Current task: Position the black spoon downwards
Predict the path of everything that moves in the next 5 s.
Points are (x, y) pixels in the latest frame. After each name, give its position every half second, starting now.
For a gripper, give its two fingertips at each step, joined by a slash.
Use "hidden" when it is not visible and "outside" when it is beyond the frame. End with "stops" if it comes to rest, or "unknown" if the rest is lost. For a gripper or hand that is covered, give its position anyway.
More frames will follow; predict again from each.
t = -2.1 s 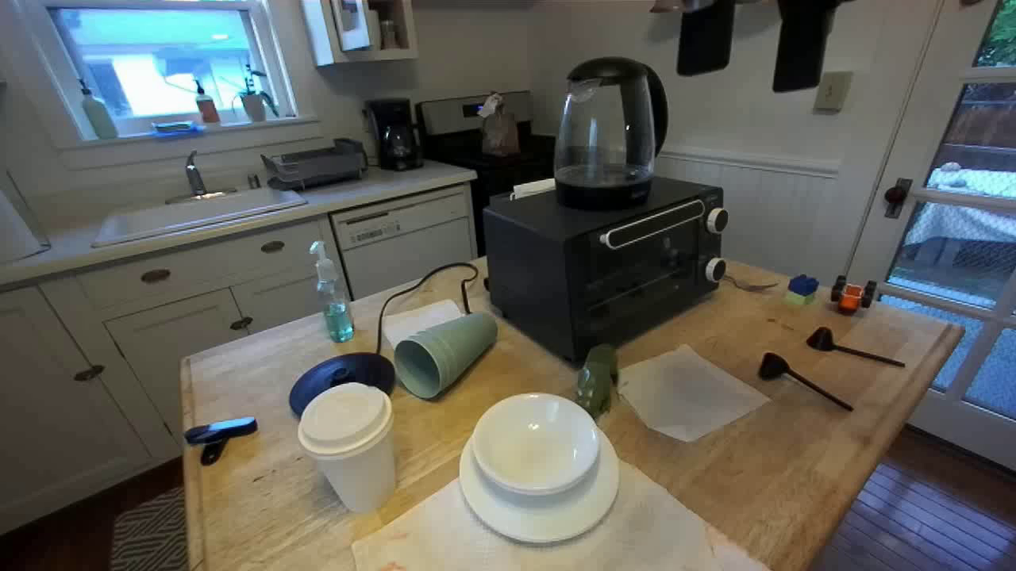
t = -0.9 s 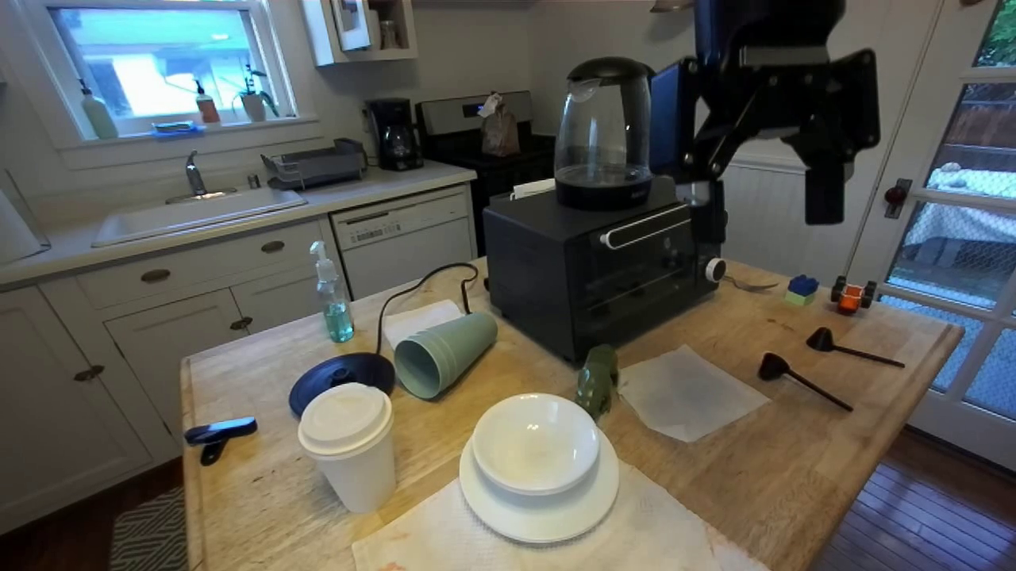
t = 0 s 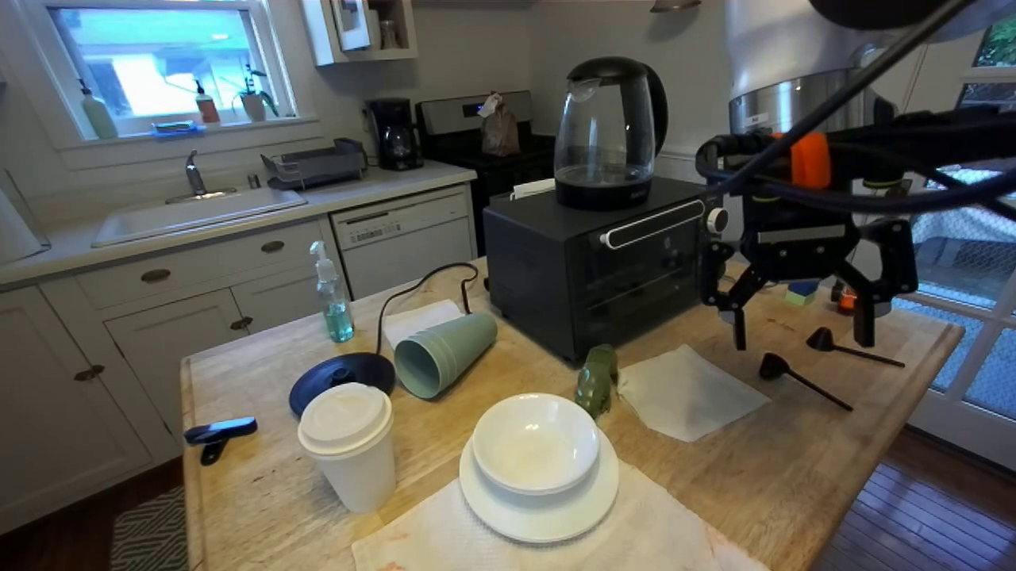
gripper: (859, 344)/(745, 348) (864, 350)/(749, 353) (879, 355)/(773, 357) (867, 381)/(774, 366) (856, 390)/(771, 365) (852, 387)/(769, 361) (842, 379)/(763, 355) (820, 377)/(746, 353) (801, 386)/(731, 360) (800, 384)/(736, 360) (796, 381)/(740, 361)

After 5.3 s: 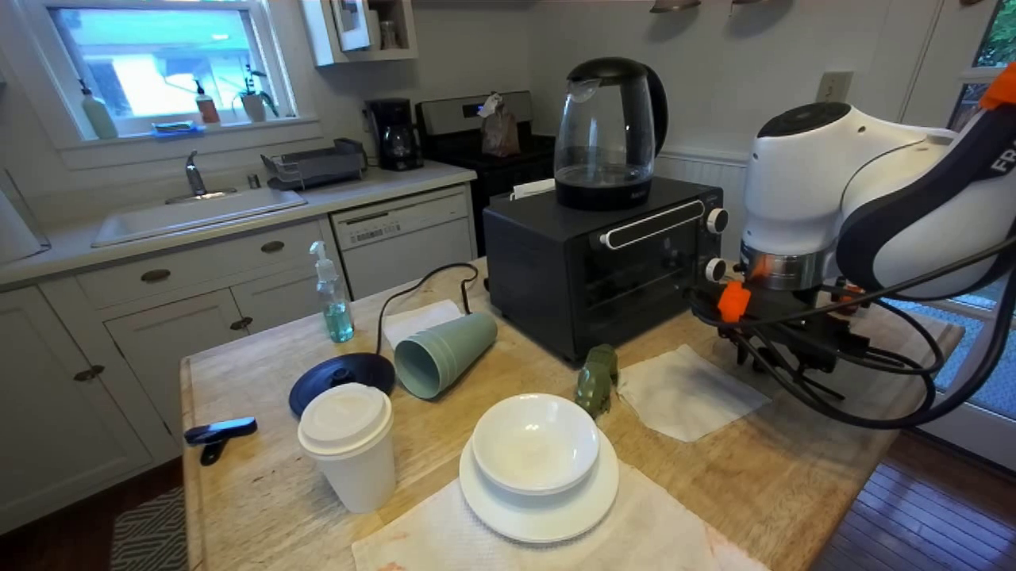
black spoon: (795, 374) (795, 372) (794, 366) (796, 366) (798, 366) (799, 367) (801, 367) (804, 365) (811, 362) stops
gripper: (793, 380)/(742, 361) (793, 380)/(742, 361) (789, 380)/(746, 364) (779, 376)/(748, 365) (775, 375)/(750, 366) (770, 373)/(755, 367) (772, 371)/(759, 366) (806, 373)/(757, 355) (821, 375)/(764, 355) (817, 373)/(767, 355) (805, 368)/(769, 355)

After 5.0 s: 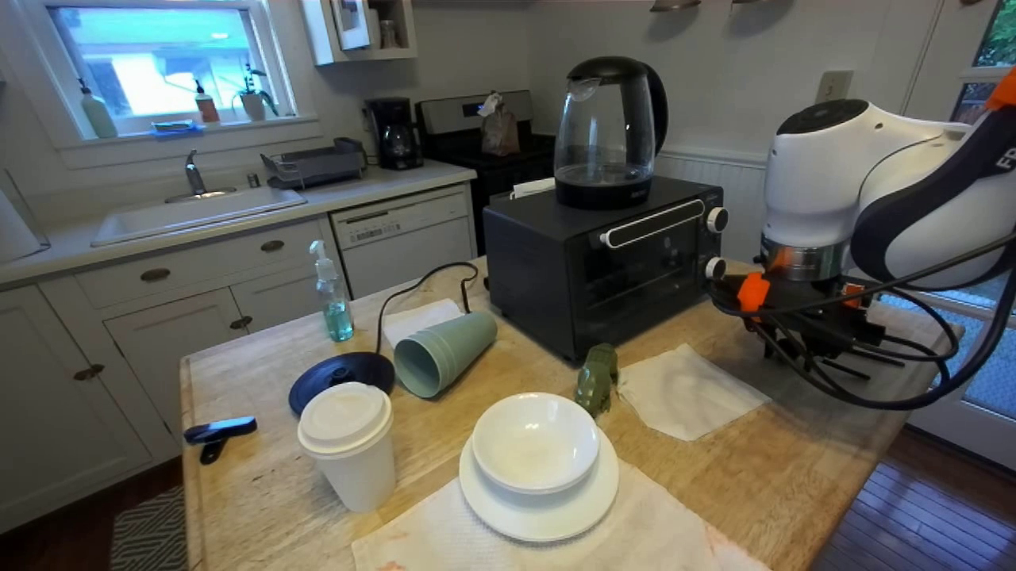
gripper: (805, 368)/(769, 355) (796, 363)/(774, 356) (795, 362)/(777, 357) (820, 351)/(767, 339) (837, 350)/(767, 337) (837, 352)/(767, 337) (839, 356)/(772, 336) (828, 359)/(771, 339) (806, 364)/(759, 346) (799, 366)/(756, 350) (798, 361)/(751, 345)

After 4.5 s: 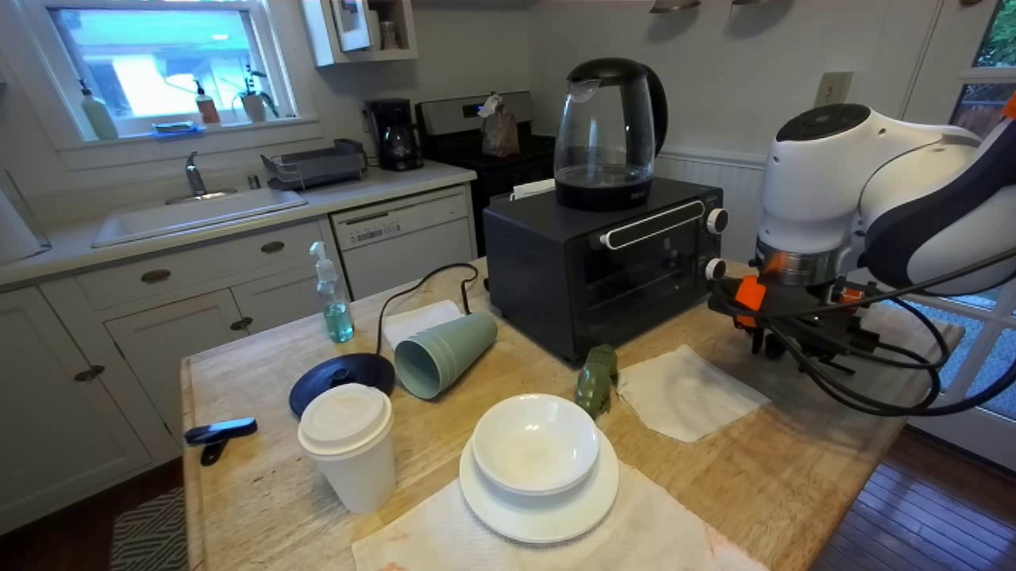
black spoon: (803, 354) (803, 353) (803, 352) (808, 351) (813, 351) (816, 350) (818, 344) (819, 340) (821, 346) (831, 352) (836, 367)
gripper: (800, 366)/(756, 350) (798, 361)/(751, 346) (803, 360)/(754, 346) (816, 355)/(767, 342) (804, 353)/(768, 344) (801, 353)/(770, 345) (798, 352)/(775, 345) (798, 351)/(778, 344) (795, 355)/(778, 347) (803, 356)/(788, 347) (808, 370)/(793, 360)

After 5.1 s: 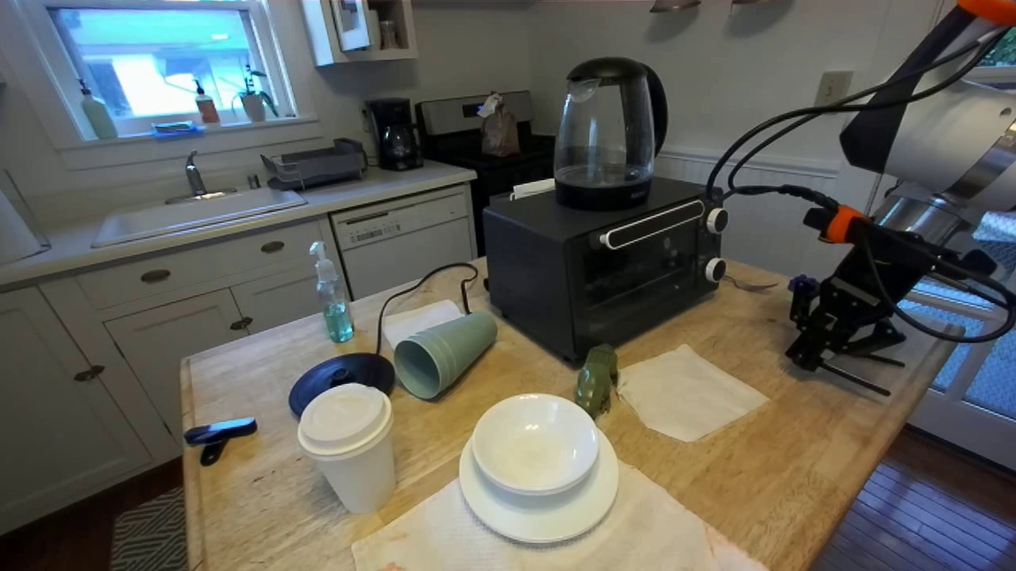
black spoon: (837, 370) (836, 386) (829, 399) (814, 407) (802, 413) (798, 417) (798, 416) (795, 412) (795, 425) (797, 439) (797, 439)
gripper: (809, 372)/(794, 361) (810, 382)/(795, 372) (802, 401)/(787, 391) (786, 404)/(772, 394) (773, 407)/(760, 397) (773, 411)/(758, 399) (774, 410)/(757, 396) (768, 404)/(757, 395) (766, 411)/(754, 403) (785, 432)/(752, 409) (803, 426)/(750, 391)

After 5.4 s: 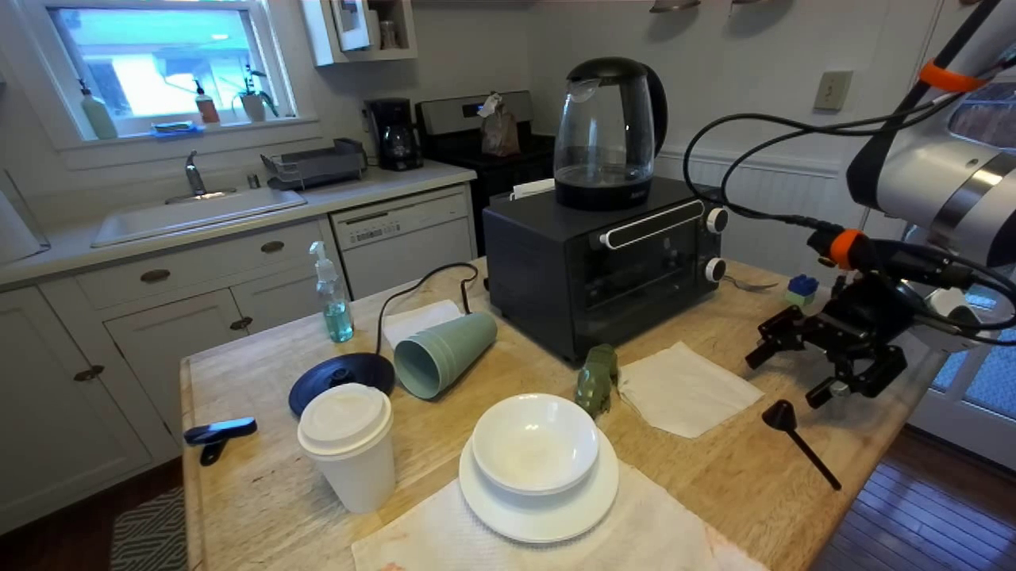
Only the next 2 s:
gripper: (813, 408)/(755, 372) (837, 388)/(761, 357) (873, 379)/(777, 356) (883, 352)/(784, 332) (884, 339)/(786, 318)

